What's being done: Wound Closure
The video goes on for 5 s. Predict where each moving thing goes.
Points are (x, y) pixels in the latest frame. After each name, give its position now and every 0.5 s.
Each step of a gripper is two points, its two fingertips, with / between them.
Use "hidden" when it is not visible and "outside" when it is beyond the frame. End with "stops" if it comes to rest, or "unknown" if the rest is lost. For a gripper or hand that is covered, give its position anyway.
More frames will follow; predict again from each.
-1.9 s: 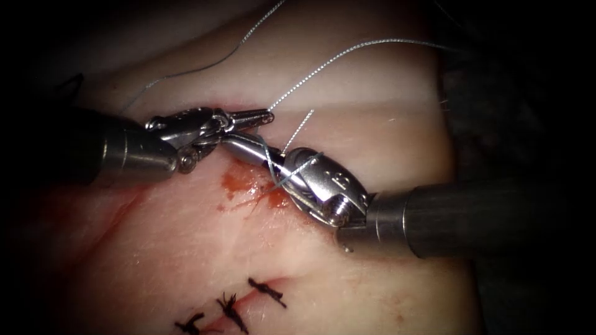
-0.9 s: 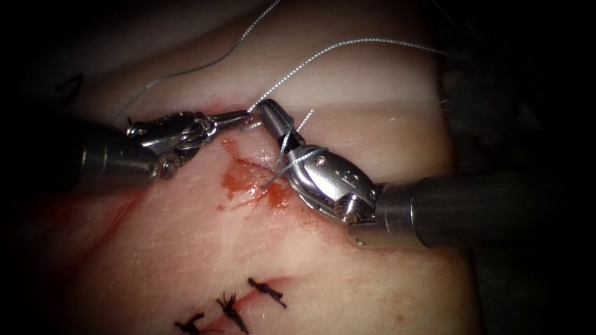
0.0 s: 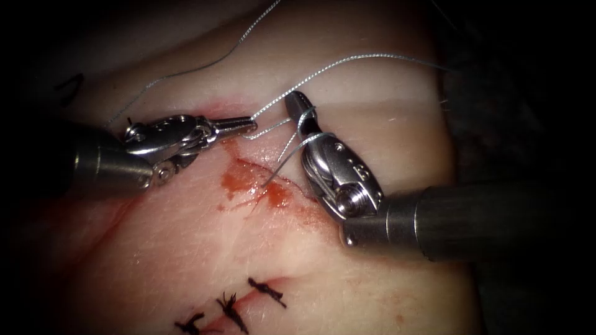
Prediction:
pale blue suture thread: (277, 100) (281, 111) (285, 115) (285, 114) (285, 114) (286, 114) (267, 92) (248, 70) (235, 68) (242, 82) (251, 84)
left gripper: (255, 120)/(256, 127) (270, 125)/(270, 133) (281, 126)/(281, 134) (281, 123)/(281, 129) (282, 120)/(282, 127) (285, 120)/(285, 126) (261, 82)/(262, 88) (238, 45)/(238, 50) (224, 10)/(225, 15) outside outside
right gripper: (288, 96)/(295, 92) (289, 126)/(295, 121) (295, 144)/(300, 138) (276, 138)/(311, 133) (275, 133)/(312, 125) (285, 136)/(291, 128) (287, 148)/(292, 138) (288, 160)/(294, 148) (286, 174)/(291, 165) (251, 200)/(255, 192) (239, 209)/(242, 201)

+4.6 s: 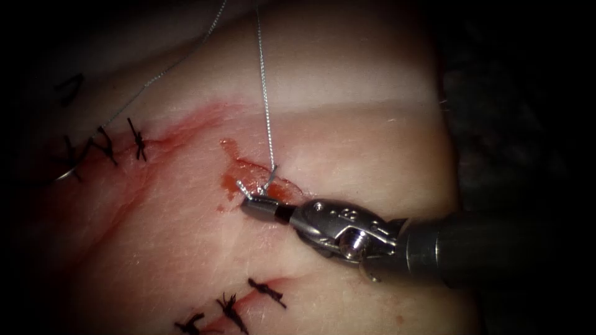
pale blue suture thread: (244, 86) (253, 83) (261, 81) (267, 80) (260, 87) (256, 95) (260, 100) (266, 98) (262, 90) (263, 90) (268, 97)
left gripper: outside outside outside outside outside outside (300, 0)/(302, 0) (272, 31)/(274, 36) (232, 52)/(234, 59) (227, 82)/(228, 88) (242, 109)/(242, 116)
right gripper: (242, 206)/(246, 197) (238, 210)/(242, 202) (233, 214)/(237, 206) (229, 221)/(233, 212) (225, 239)/(231, 224) (227, 224)/(232, 209) (222, 160)/(226, 152) (237, 79)/(243, 73) (253, 43)/(259, 37) (243, 48)/(249, 41) (226, 80)/(231, 74)

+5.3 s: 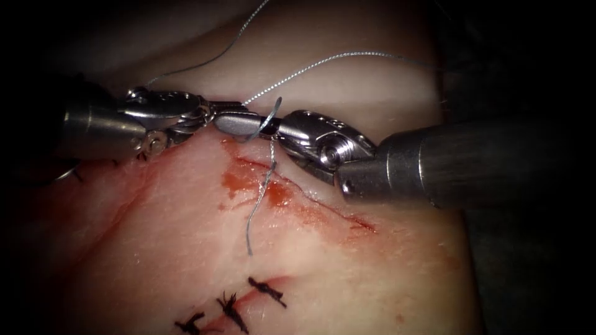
pale blue suture thread: (270, 100) (274, 108) (281, 119) (281, 124) (281, 128) (280, 128) (279, 128) (275, 128) (271, 128) (267, 128) (265, 137)
left gripper: (245, 105)/(245, 112) (263, 109)/(263, 116) (282, 120)/(282, 128) (279, 126)/(279, 134) (278, 130)/(278, 137) (276, 131)/(276, 138) (275, 131)/(275, 139) (256, 143)/(256, 150) (238, 154)/(237, 161) (220, 166)/(218, 172) (207, 205)/(205, 213)
right gripper: (213, 121)/(216, 114) (220, 150)/(222, 142) (220, 196)/(218, 190) (251, 207)/(245, 201) (257, 219)/(250, 213) (262, 228)/(244, 213) (269, 235)/(237, 208) (273, 205)/(251, 185) (278, 174)/(266, 161) (282, 143)/(280, 138) (286, 138)/(285, 132)

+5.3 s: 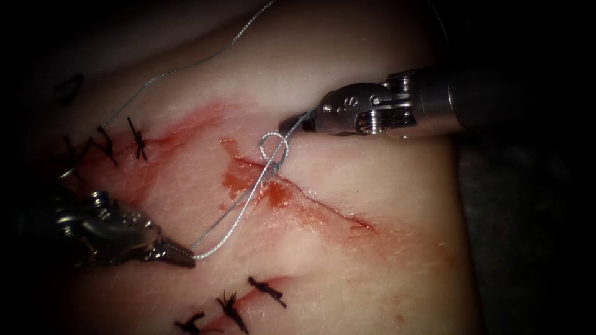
pale blue suture thread: (263, 145) (255, 166) (251, 170) (251, 170) (259, 150) (267, 116) (270, 100) (272, 87) (270, 84) (269, 82) (269, 88)
left gripper: (196, 256)/(194, 265) (163, 322)/(158, 329) (151, 333)/(147, 334) (149, 334)/(144, 334) (178, 274)/(175, 277) (234, 160)/(232, 167) (261, 105)/(261, 113) (280, 65)/(282, 73) (265, 85)/(267, 92) (250, 105)/(251, 111) (231, 130)/(232, 137)
right gripper: (279, 129)/(279, 123) (277, 113)/(277, 106) (270, 126)/(270, 119) (276, 125)/(276, 118) (288, 118)/(289, 100) (280, 124)/(281, 93) (240, 149)/(241, 131) (208, 168)/(209, 161) (207, 163)/(209, 155) (207, 157)/(209, 149) (210, 145)/(213, 137)

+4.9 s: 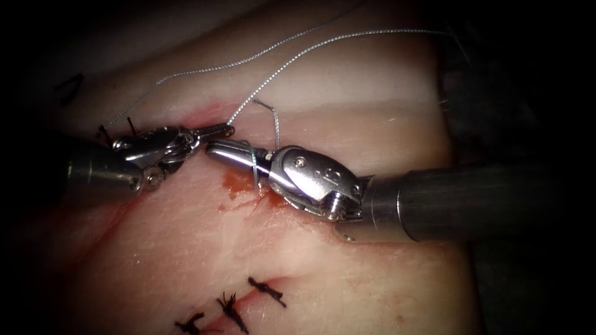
pale blue suture thread: (268, 86) (271, 97) (271, 100) (274, 108) (281, 114) (283, 112) (284, 112) (285, 113) (284, 114) (273, 102) (269, 82)
left gripper: (232, 127)/(233, 133) (227, 144)/(228, 151) (223, 130)/(225, 137) (241, 140)/(242, 147) (254, 167)/(255, 175) (255, 167)/(256, 175) (257, 167)/(258, 174) (259, 165)/(259, 172) (259, 165)/(260, 172) (240, 131)/(241, 138) (250, 74)/(252, 81)
right gripper: (207, 152)/(210, 143) (223, 118)/(229, 111) (246, 128)/(252, 122) (255, 125)/(262, 118) (264, 120)/(271, 114) (274, 123)/(280, 115) (268, 127)/(288, 114) (267, 126)/(293, 112) (264, 124)/(285, 111) (264, 127)/(274, 118) (258, 161)/(263, 153)

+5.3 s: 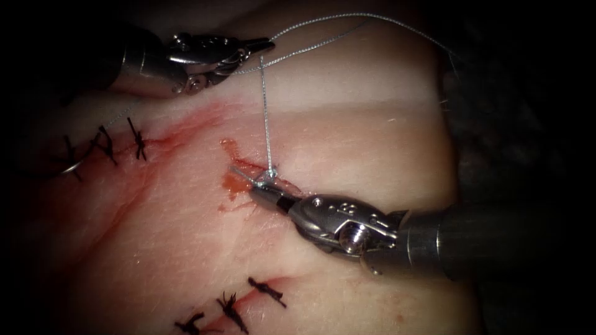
pale blue suture thread: (272, 69) (277, 79) (281, 89) (276, 94) (276, 95) (273, 93) (270, 91) (268, 94) (267, 102) stops
left gripper: (273, 41)/(275, 47) (324, 33)/(325, 40) (375, 26)/(376, 33) (369, 36)/(370, 44) (366, 39)/(366, 47) (360, 27)/(360, 34) (353, 11)/(353, 18) (339, 1)/(341, 6) (323, 0)/(325, 1) (329, 0)/(330, 2) (328, 0)/(330, 0)
right gripper: (250, 192)/(255, 183) (239, 202)/(243, 194) (227, 213)/(230, 204) (219, 211)/(222, 202) (219, 212)/(221, 203) (221, 233)/(225, 211) (224, 260)/(230, 221) (243, 242)/(255, 200) (277, 170)/(297, 143) (269, 147)/(292, 125) (254, 138)/(277, 116)

